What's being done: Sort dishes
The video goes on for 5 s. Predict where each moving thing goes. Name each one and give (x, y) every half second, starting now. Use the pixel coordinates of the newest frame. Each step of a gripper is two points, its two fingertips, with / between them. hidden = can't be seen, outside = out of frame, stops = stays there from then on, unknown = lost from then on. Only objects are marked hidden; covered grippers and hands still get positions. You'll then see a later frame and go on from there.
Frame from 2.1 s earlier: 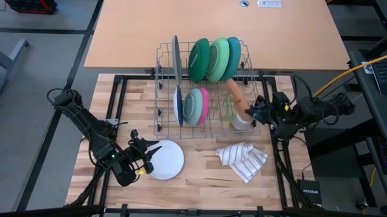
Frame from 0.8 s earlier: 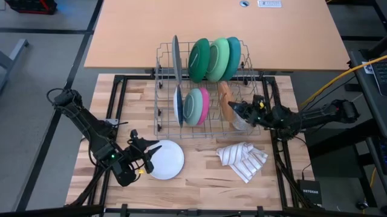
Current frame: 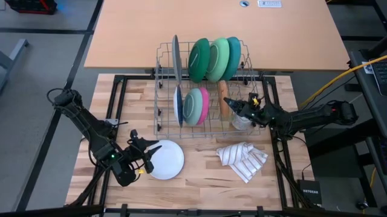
robot's left gripper: (160, 142)/(162, 146) (160, 142)/(162, 146) (160, 142)/(162, 146) (160, 142)/(162, 146) (160, 142)/(162, 146) (160, 142)/(162, 146) (159, 156)/(161, 160) (159, 170)/(159, 174) (157, 175)/(156, 179) stops
robot's right gripper: (224, 98)/(224, 98) (222, 102)/(222, 102) (221, 103)/(222, 103) (222, 105)/(224, 104) (226, 107)/(227, 106) (232, 105)/(234, 104) (230, 115)/(231, 114) (226, 119)/(227, 118) (222, 124)/(223, 122) stops

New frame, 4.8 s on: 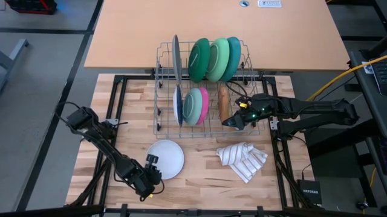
white plate: (164, 160) (164, 157) (168, 163) (171, 168) (171, 166) (171, 164) (171, 162) (171, 162) (174, 165) (177, 163) (180, 162)
robot's left gripper: (157, 174)/(156, 177) (157, 175)/(157, 175) (161, 181)/(161, 182) (164, 186)/(164, 187) (164, 183)/(164, 185) (168, 177)/(167, 181) (165, 179)/(165, 183) (167, 180)/(166, 183) (168, 184)/(168, 184) (171, 184)/(171, 184) (173, 180)/(173, 180)

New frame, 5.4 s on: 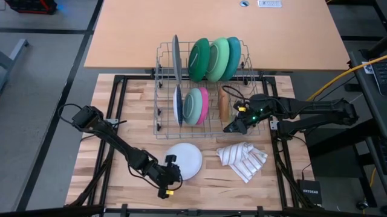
white plate: (183, 162) (181, 161) (184, 166) (187, 168) (188, 169) (189, 169) (192, 170) (194, 171) (196, 170) (197, 165) (194, 164)
robot's left gripper: (179, 181)/(179, 181) (176, 175)/(176, 175) (179, 186)/(179, 186) (181, 188)/(181, 188) (182, 189)/(182, 189) (183, 189)/(183, 189) (184, 190)/(184, 190) (186, 190)/(186, 190) (188, 187)/(188, 187) (190, 181)/(189, 182) (183, 174)/(182, 177)
robot's right gripper: (224, 131)/(224, 130) (221, 134)/(222, 133) (217, 163)/(216, 159) (206, 171)/(205, 166) (206, 174)/(204, 169) (208, 174)/(205, 169) (210, 178)/(207, 173) (210, 178)/(207, 173) (211, 180)/(211, 179) (209, 179)/(209, 178) (205, 180)/(205, 180)

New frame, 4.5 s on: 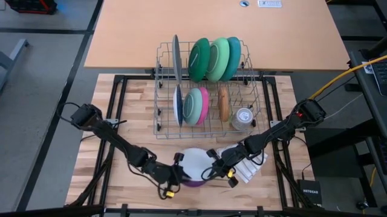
white plate: (197, 165) (194, 164) (193, 152) (210, 117) (218, 97) (216, 97) (213, 100) (212, 100) (213, 100) (214, 102) (217, 104)
robot's left gripper: (190, 181)/(189, 182) (183, 174)/(182, 177) (166, 164)/(166, 164) (157, 153)/(157, 153) (159, 154)/(159, 154) stops
robot's right gripper: (209, 179)/(209, 178) (205, 180)/(205, 180) (200, 173)/(200, 172) (216, 113)/(216, 113) (219, 91)/(219, 91) (213, 92)/(214, 92) (212, 96)/(212, 96) (211, 96)/(211, 96) (208, 95)/(209, 95) (211, 94)/(212, 94) (217, 100)/(218, 100)

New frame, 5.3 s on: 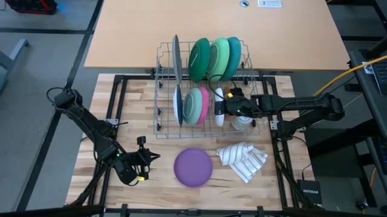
purple plate: (193, 167) (193, 167) (193, 167) (193, 167) (192, 166) (192, 166) (191, 166) (192, 164) (195, 160) (199, 161) (216, 132)
robot's right gripper: (217, 105)/(219, 105) (217, 106)/(223, 105) (225, 104)/(232, 101) (216, 140)/(220, 136) (214, 175)/(213, 166) (212, 172)/(211, 164) (209, 183)/(205, 175) (205, 181)/(203, 175) (201, 176)/(201, 176) (198, 180)/(198, 180) (198, 169)/(198, 169)

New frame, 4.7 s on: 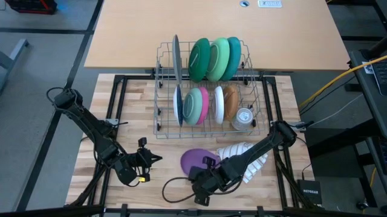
purple plate: (201, 163) (226, 111) (239, 86) (234, 89) (224, 95) (218, 99) (216, 102) (214, 105) (213, 107) (214, 108) (216, 111)
robot's right gripper: (197, 182)/(197, 182) (212, 142)/(212, 141) (241, 90)/(241, 90) (245, 87)/(245, 87) (232, 96)/(231, 96) (223, 99)/(223, 99) (218, 101)/(218, 101) (215, 105)/(216, 105) (212, 107)/(212, 107) (210, 112)/(211, 111) (218, 106)/(220, 106)

